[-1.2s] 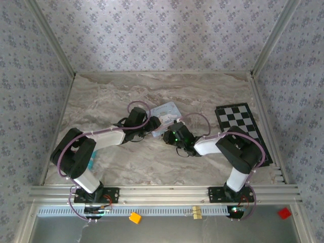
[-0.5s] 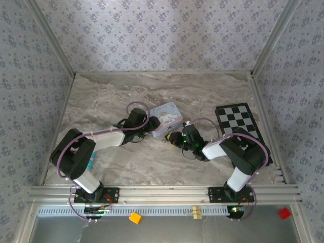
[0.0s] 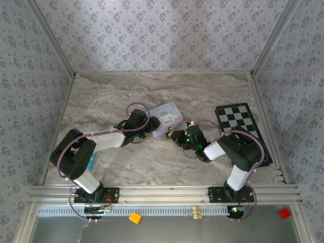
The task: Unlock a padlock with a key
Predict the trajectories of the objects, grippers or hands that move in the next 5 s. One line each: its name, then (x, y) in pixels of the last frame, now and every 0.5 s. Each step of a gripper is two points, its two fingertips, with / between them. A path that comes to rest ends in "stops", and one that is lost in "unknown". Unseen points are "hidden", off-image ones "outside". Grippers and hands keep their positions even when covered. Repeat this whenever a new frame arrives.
small black padlock with key: (169, 135) (178, 136) (189, 139) (201, 145) stops
robot's left gripper: (151, 128)/(159, 122) (150, 128)/(159, 122) (147, 117)/(156, 112) (136, 112)/(148, 108) (121, 123)/(135, 119) (113, 121)/(127, 116) (101, 118)/(118, 112) (83, 117)/(102, 112) (88, 118)/(106, 116) (88, 115)/(106, 113) (89, 116)/(107, 113)
robot's right gripper: (170, 134)/(171, 134) (175, 134)/(175, 134) (192, 135)/(193, 135) (207, 143)/(207, 143) (204, 142)/(205, 142) (204, 142)/(210, 143) (208, 127)/(218, 130) (220, 120)/(239, 124) (219, 119)/(238, 121) (215, 116)/(233, 116) (215, 118)/(232, 118)

